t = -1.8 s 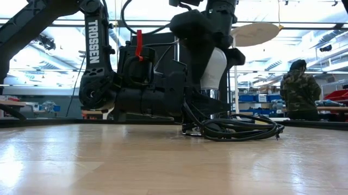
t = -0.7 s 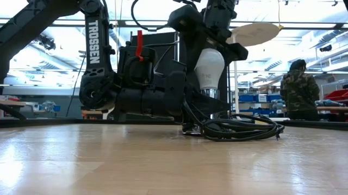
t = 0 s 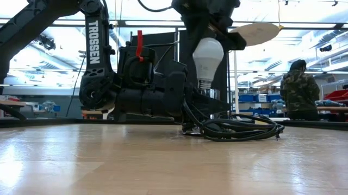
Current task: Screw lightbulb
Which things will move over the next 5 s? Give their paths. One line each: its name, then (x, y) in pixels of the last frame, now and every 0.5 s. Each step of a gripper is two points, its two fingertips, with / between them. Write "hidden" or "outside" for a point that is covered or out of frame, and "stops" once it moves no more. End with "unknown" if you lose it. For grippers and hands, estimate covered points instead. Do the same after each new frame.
white lightbulb: (207, 62) (209, 65) (211, 68) (211, 68) (211, 68) (211, 69) (211, 69) (209, 72) (203, 77) (199, 78) (196, 77)
chrome lamp socket: (207, 114) (207, 114) (207, 114) (207, 114) (207, 114) (207, 114) (207, 114) (206, 114) (201, 115) (198, 115) (196, 115)
coiled black power cord: (235, 127) (235, 127) (235, 127) (235, 127) (236, 127) (237, 127) (238, 127) (240, 127) (237, 126) (231, 125) (225, 125)
robot's left gripper: (226, 118)/(228, 115) (226, 118)/(228, 115) (226, 118)/(229, 114) (226, 118)/(228, 115) (226, 119)/(228, 115) (226, 120)/(228, 118) (224, 120)/(228, 118) (221, 123)/(226, 121) (209, 122)/(217, 122) (210, 123)/(219, 123) (193, 119)/(203, 119)
robot's right gripper: (189, 56)/(207, 68) (191, 56)/(208, 69) (189, 70)/(204, 80) (186, 66)/(201, 80) (180, 44)/(194, 59) (223, 29)/(231, 29) (243, 71)/(253, 71) (232, 76)/(236, 82) (223, 103)/(227, 103) (217, 104)/(219, 105) (217, 103)/(219, 105)

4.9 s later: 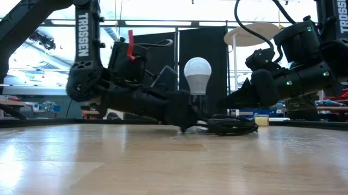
white lightbulb: (197, 77) (190, 77) (183, 77) (181, 77) (183, 76) (185, 75) stops
chrome lamp socket: (197, 115) (193, 115) (189, 115) stops
coiled black power cord: (226, 125) (222, 125) (218, 125) stops
robot's left gripper: (199, 119)/(209, 120) (188, 115)/(197, 113) (192, 107)/(200, 104) (194, 97)/(201, 94) (192, 85)/(199, 81) (194, 81)/(201, 77) (196, 86)/(203, 82) (196, 86)/(203, 81) (187, 87)/(193, 84) (173, 110)/(178, 109) (175, 107)/(180, 105)
robot's right gripper: (217, 103)/(219, 105) (218, 104)/(219, 105) (218, 104)/(219, 105) (218, 105)/(219, 106) (218, 106)/(220, 107) (218, 105)/(220, 107) (217, 104)/(219, 106) (217, 104)/(219, 106) (217, 104)/(219, 106) (217, 104)/(219, 106) (216, 94)/(218, 99)

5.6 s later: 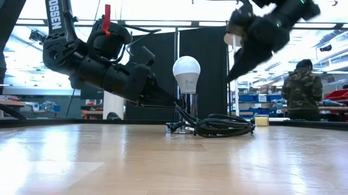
white lightbulb: (187, 76) (187, 76) (187, 76) (188, 75) (188, 75) (189, 75) (191, 74) (193, 74) (197, 74) stops
chrome lamp socket: (186, 115) (186, 115) (186, 115) (187, 115) (187, 115) (188, 115) (190, 115) (192, 115) (195, 115) stops
coiled black power cord: (218, 126) (218, 126) (218, 126) (219, 126) (220, 126) (222, 126) (224, 126) (226, 126) (229, 126) stops
robot's left gripper: (178, 105)/(183, 103) (181, 106)/(186, 104) (188, 107)/(193, 107) (191, 105)/(195, 107) (192, 107)/(195, 109) (193, 106)/(195, 107) (198, 101)/(201, 102) (199, 101)/(201, 101) (202, 104)/(205, 105) stops
robot's right gripper: (229, 79)/(225, 83) (226, 63)/(222, 69) (221, 51)/(218, 59) (215, 53)/(210, 61) (207, 52)/(191, 52) (208, 52)/(190, 52) (218, 49)/(199, 56) (211, 51)/(192, 58) (205, 59)/(187, 65) (200, 57)/(183, 64) (204, 54)/(180, 60)

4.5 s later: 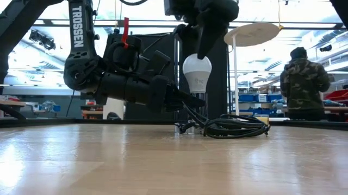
robot's right gripper: (200, 57)/(183, 64) (204, 54)/(180, 60) (209, 67)/(182, 69) (204, 73)/(180, 74) (205, 86)/(180, 86) (202, 85)/(184, 90) (199, 84)/(189, 90) (198, 85)/(191, 91) (192, 86)/(193, 92) (184, 86)/(196, 92) (181, 86)/(201, 92)

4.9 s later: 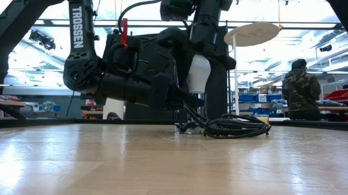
robot's right gripper: (181, 86)/(200, 92) (181, 86)/(204, 92) (180, 84)/(202, 92) (173, 57)/(185, 68) (206, 47)/(191, 52) (211, 61)/(191, 61) (202, 61)/(184, 61) (201, 68)/(182, 68) (201, 72)/(182, 73) (202, 82)/(183, 82) (199, 82)/(184, 82)

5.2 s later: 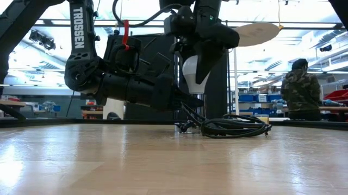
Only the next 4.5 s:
robot's right gripper: (198, 82)/(185, 83) (192, 83)/(191, 87) (185, 86)/(197, 90) (184, 94)/(202, 99) (180, 89)/(203, 96) (188, 78)/(202, 85) (201, 79)/(191, 82) (200, 79)/(181, 79) (193, 77)/(182, 79) (176, 81)/(184, 85)

